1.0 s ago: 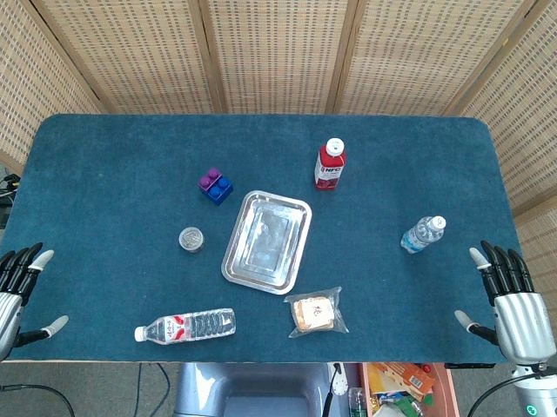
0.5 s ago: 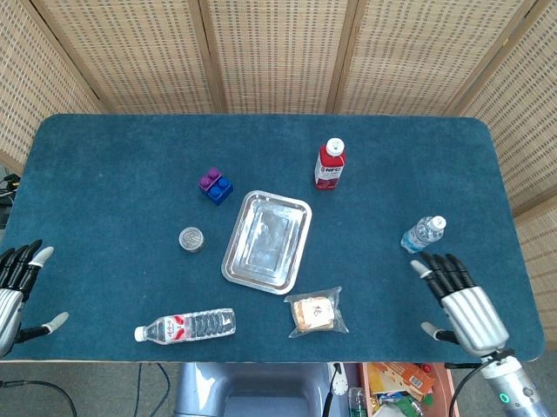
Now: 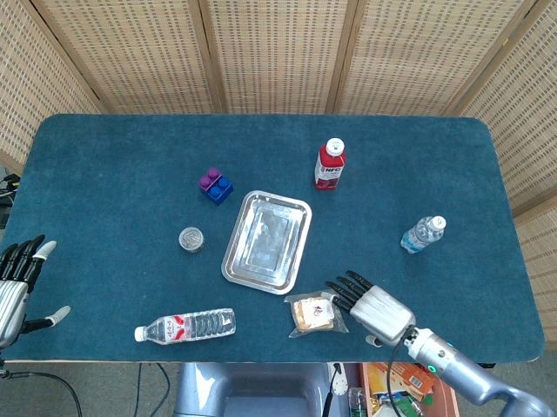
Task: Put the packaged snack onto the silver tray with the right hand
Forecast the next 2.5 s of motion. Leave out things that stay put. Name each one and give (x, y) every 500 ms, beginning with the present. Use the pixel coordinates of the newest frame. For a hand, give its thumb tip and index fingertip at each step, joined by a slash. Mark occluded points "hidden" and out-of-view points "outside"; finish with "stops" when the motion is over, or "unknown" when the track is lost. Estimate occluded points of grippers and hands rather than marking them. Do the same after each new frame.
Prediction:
clear-wrapped snack: (315, 313) (316, 315) (294, 291) (268, 251) (265, 239) (265, 239)
left robot hand: (69, 308)/(55, 242) (65, 305)/(50, 239) (66, 301)/(50, 236) (61, 294)/(41, 229) (55, 293)/(33, 228) (57, 298)/(36, 232)
right robot hand: (367, 339)/(323, 295) (326, 335)/(296, 304) (305, 309)/(278, 277) (268, 265)/(246, 234) (260, 250)/(240, 210) (287, 257)/(260, 217)

